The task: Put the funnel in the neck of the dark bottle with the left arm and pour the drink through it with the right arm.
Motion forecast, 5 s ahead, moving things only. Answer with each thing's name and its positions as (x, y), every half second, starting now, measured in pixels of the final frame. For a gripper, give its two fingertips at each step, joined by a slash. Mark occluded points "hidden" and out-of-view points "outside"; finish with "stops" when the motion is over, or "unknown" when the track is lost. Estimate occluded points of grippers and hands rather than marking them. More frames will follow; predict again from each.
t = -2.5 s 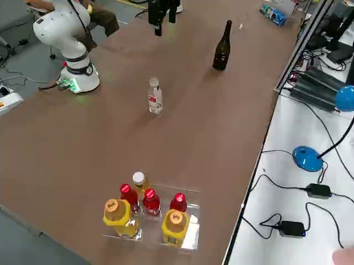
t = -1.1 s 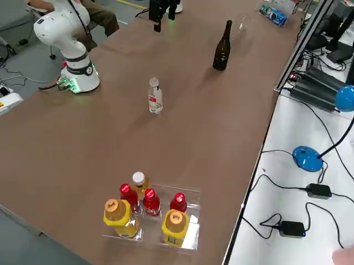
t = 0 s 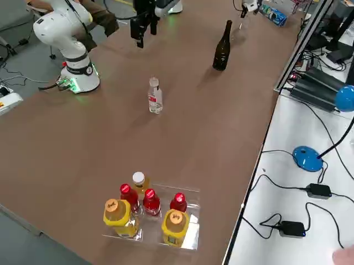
clear funnel: (242, 21) (246, 18) (250, 12) (254, 3) (257, 3) (259, 3) (251, 3) (242, 4) (234, 4) (233, 6) (233, 8)
left gripper: (141, 48)/(154, 35) (137, 72)/(143, 53) (142, 89)/(141, 70) (152, 103)/(145, 87) (153, 109)/(143, 95) (154, 115)/(142, 103) (157, 113)/(143, 101) (159, 112)/(145, 100) (161, 110)/(146, 98) (162, 107)/(148, 96) (164, 105)/(149, 95)

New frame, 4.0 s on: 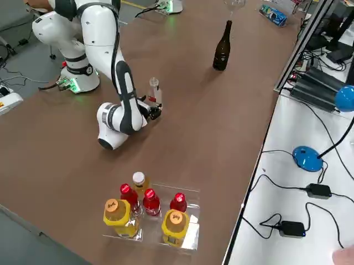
clear plastic bottle with red label: (155, 97) (155, 97) (155, 97) (155, 97) (156, 97) (158, 94) (165, 85) (176, 74) (186, 60) (195, 44) (205, 28)
left gripper: (161, 110)/(146, 98) (162, 107)/(148, 96) (164, 105)/(149, 95) (165, 102)/(150, 93) (164, 103)/(151, 95) (166, 101)/(154, 93) (174, 93)/(161, 85) (184, 83)/(172, 73) (193, 71)/(183, 58) (200, 54)/(192, 41) (208, 38)/(202, 24)
right gripper: outside outside outside outside outside outside (243, 10)/(238, 2) (241, 16)/(232, 6) (239, 20)/(228, 9) (238, 22)/(228, 11) (236, 23)/(228, 13)

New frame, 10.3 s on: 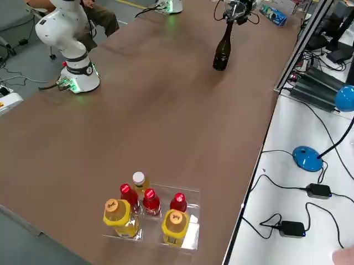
clear plastic bottle with red label: hidden hidden hidden hidden hidden hidden (216, 3) (216, 12) (209, 28) (199, 45) (185, 63)
left gripper: outside outside outside outside outside outside outside (218, 19)/(215, 7) (214, 36)/(208, 22) (206, 53)/(199, 39) (193, 71)/(184, 59)
right gripper: (233, 23)/(226, 17) (233, 23)/(226, 17) (233, 23)/(226, 17) (233, 23)/(226, 17) (233, 23)/(226, 17) (233, 24)/(225, 18) (234, 25)/(225, 18) (241, 23)/(229, 15) (251, 17)/(239, 12) (258, 13)/(244, 10) outside

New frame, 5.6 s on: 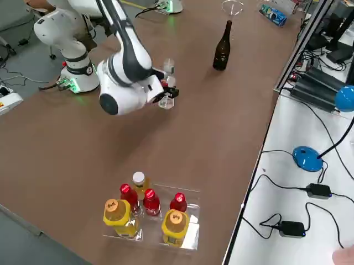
clear plastic bottle with red label: (168, 86) (163, 88) (159, 90) (156, 92) (156, 93) (157, 94) (156, 93) stops
left gripper: (178, 92)/(165, 83) (173, 95)/(160, 85) (167, 97)/(155, 88) (163, 99)/(151, 90) (164, 100)/(151, 91) (164, 100)/(152, 92) (165, 100)/(151, 91) (165, 99)/(150, 90) (164, 102)/(148, 91) (162, 105)/(147, 93) (158, 107)/(143, 94)

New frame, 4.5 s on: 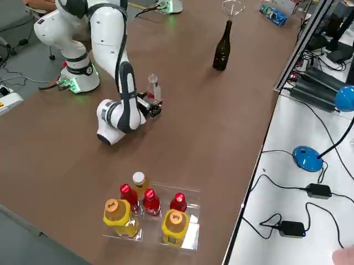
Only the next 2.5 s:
left gripper: (162, 105)/(147, 93) (158, 107)/(143, 94) (154, 109)/(139, 94) (153, 104)/(141, 88) (155, 88)/(151, 72) (157, 76)/(159, 60)

